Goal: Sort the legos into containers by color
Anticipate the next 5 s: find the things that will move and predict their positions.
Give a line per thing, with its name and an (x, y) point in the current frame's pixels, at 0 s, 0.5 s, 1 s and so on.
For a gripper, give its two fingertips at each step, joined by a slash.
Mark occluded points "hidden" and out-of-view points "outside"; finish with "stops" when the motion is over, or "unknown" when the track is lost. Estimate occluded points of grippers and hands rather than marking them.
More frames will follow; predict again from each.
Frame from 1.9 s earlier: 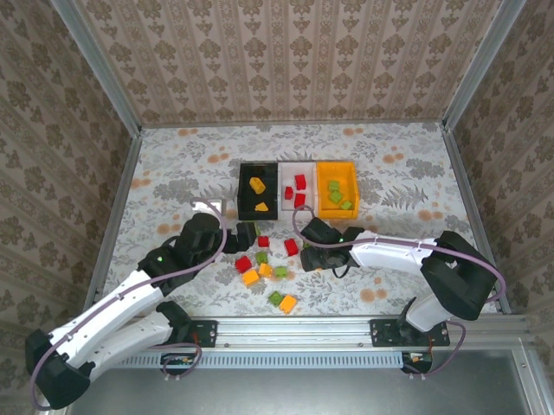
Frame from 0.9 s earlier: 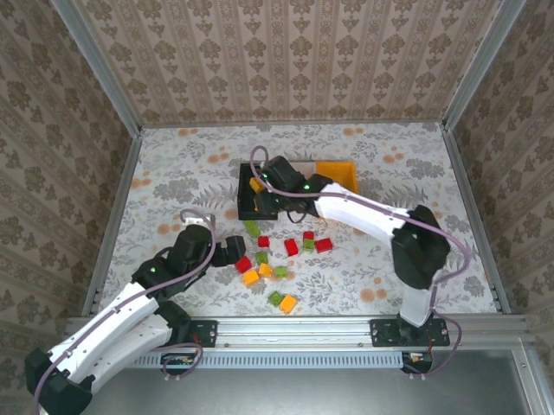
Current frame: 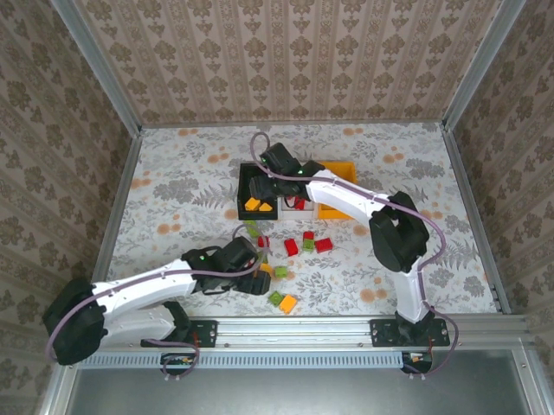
red lego brick: (291, 247) (291, 247) (291, 247) (291, 247) (291, 247) (291, 247) (291, 247) hidden hidden (293, 193) hidden
robot's left gripper: (238, 277)/(264, 283) (239, 272)/(260, 279) (246, 273)/(258, 278) (239, 215)/(252, 215) (253, 181)/(265, 180) (249, 172)/(278, 171) (228, 209)/(258, 209) (205, 231)/(235, 226) (205, 240)/(234, 235) (216, 253)/(245, 251) (232, 255)/(255, 257)
robot's right gripper: (258, 189)/(277, 185) (272, 190)/(292, 188) (279, 189)/(300, 188) (293, 198)/(313, 198) (307, 212)/(328, 211) (292, 233)/(311, 228) (282, 245)/(296, 239) (284, 244)/(291, 241) (286, 187)/(294, 186) (283, 182)/(302, 180) (288, 185)/(310, 184)

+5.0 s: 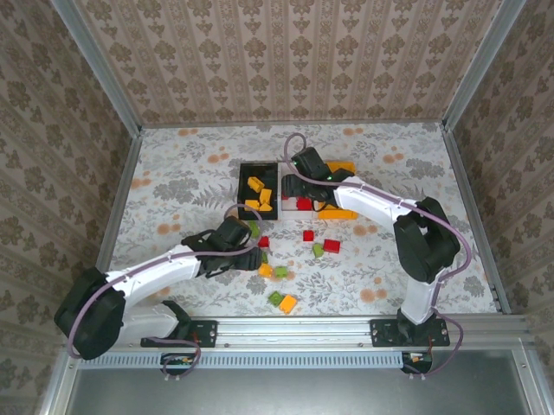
green lego brick: (318, 250) (318, 250) (318, 250) (318, 250) (318, 250) (318, 250) hidden hidden hidden hidden (327, 204)
robot's left gripper: (232, 255)/(255, 257) (235, 262)/(246, 264) (252, 228)/(261, 230) (295, 177)/(304, 179) (293, 176)/(317, 181) (256, 206)/(286, 212) (223, 233)/(253, 234) (219, 238)/(250, 238) (214, 236)/(244, 235) (211, 237)/(240, 235) (209, 241)/(238, 237)
robot's right gripper: (288, 185)/(310, 185) (290, 184)/(311, 184) (305, 197)/(327, 198) (328, 223)/(349, 224) (328, 239)/(348, 239) (314, 250)/(327, 247) (310, 248)/(320, 246) (315, 230)/(321, 229) (331, 185)/(337, 185) (321, 204)/(345, 205) (322, 239)/(346, 239)

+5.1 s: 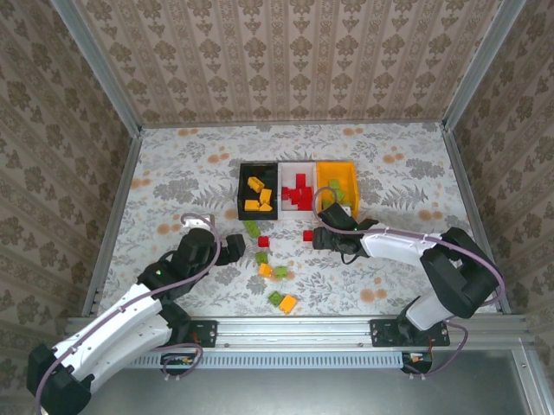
small red lego brick: (308, 235) (308, 235) (308, 235) (308, 235) (308, 235) hidden hidden hidden (287, 186) (287, 186) hidden
robot's left gripper: (209, 242)/(238, 238) (209, 243)/(238, 239) (210, 244)/(239, 240) (211, 244)/(240, 241) (211, 244)/(239, 240) (211, 244)/(239, 240) (211, 244)/(239, 240) (217, 245)/(245, 242) (242, 241)/(266, 244) (257, 236)/(273, 239) (264, 236)/(273, 239)
robot's right gripper: (320, 238)/(344, 239) (326, 240)/(339, 240) (303, 199)/(316, 198) (283, 186)/(303, 185) (293, 209)/(316, 208) (300, 231)/(319, 229) (302, 226)/(311, 225) (290, 183)/(300, 183) (292, 185)/(314, 186) (306, 192)/(330, 193) (315, 187)/(339, 189)

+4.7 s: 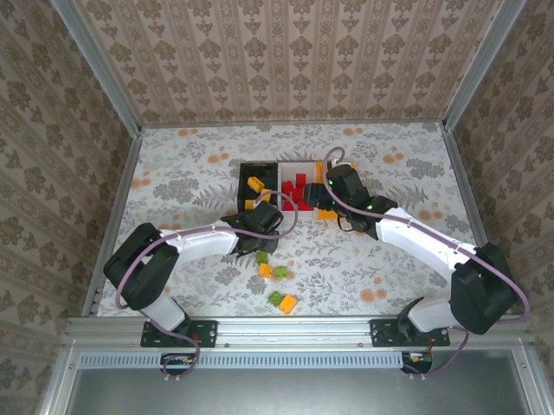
green lego brick: (280, 271) (280, 271) (280, 271) (280, 271) hidden hidden hidden hidden hidden hidden (342, 193)
robot's left gripper: (260, 237)/(272, 239) (274, 219)/(283, 222) (286, 176)/(299, 178) (274, 192)/(300, 199) (278, 253)/(296, 268) (279, 260)/(292, 275) (277, 267)/(285, 276) (291, 256)/(296, 261) (333, 191)/(339, 194) (323, 173)/(343, 181) (259, 180)/(289, 187)
robot's right gripper: (310, 190)/(333, 191) (321, 191)/(345, 194) (330, 201)/(354, 204) (330, 202)/(353, 205) (327, 205)/(350, 208) (327, 205)/(350, 208) (329, 202)/(353, 205) (348, 199)/(372, 205) (359, 204)/(383, 212) (356, 209)/(379, 216) (297, 279)/(320, 262)

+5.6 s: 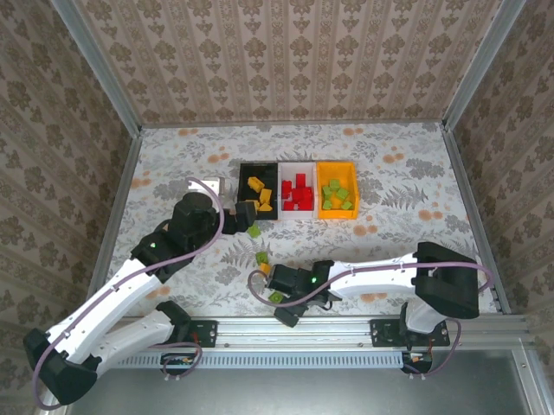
small orange lego brick: (265, 270) (265, 270) (265, 270) (265, 270) (265, 270) hidden hidden hidden hidden hidden (257, 194)
robot's left gripper: (218, 202)/(249, 203) (213, 206)/(245, 207) (210, 223)/(241, 223) (219, 238)/(248, 237) (237, 246)/(265, 249) (259, 260)/(278, 268) (260, 267)/(276, 276) (264, 269)/(274, 275) (262, 247)/(270, 250) (252, 182)/(260, 182) (250, 181)/(276, 183)
robot's right gripper: (284, 313)/(300, 288) (291, 295)/(299, 284) (281, 224)/(293, 218) (250, 188)/(261, 184) (248, 185)/(273, 180) (273, 192)/(299, 189) (286, 190)/(312, 188) (292, 190)/(318, 190) (302, 189)/(328, 190) (308, 197)/(334, 198) (311, 196)/(337, 198)

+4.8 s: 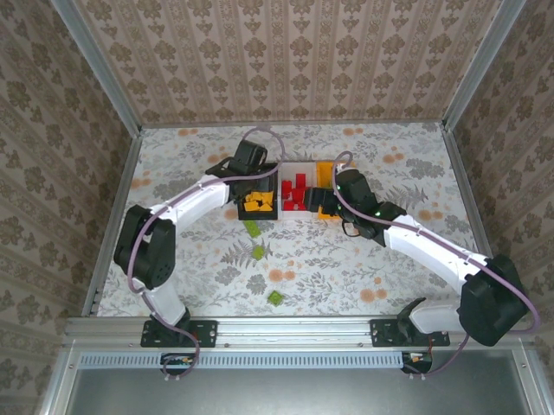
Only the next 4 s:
green lego brick: (258, 252) (258, 252) hidden hidden hidden hidden (332, 181) stops
robot's left gripper: (251, 178)/(271, 179) (250, 218)/(275, 224) (252, 250)/(268, 255) (265, 245)/(271, 247) (320, 183)/(326, 185) (325, 177)/(344, 182) (256, 187)/(285, 190) (211, 226)/(241, 223) (203, 229)/(233, 224)
robot's right gripper: (309, 194)/(336, 196) (312, 200)/(338, 202) (312, 200)/(338, 202) (317, 195)/(344, 198) (348, 202)/(375, 210) (350, 206)/(377, 214) (300, 250)/(325, 241) (271, 292)/(288, 271) (273, 304)/(283, 286)

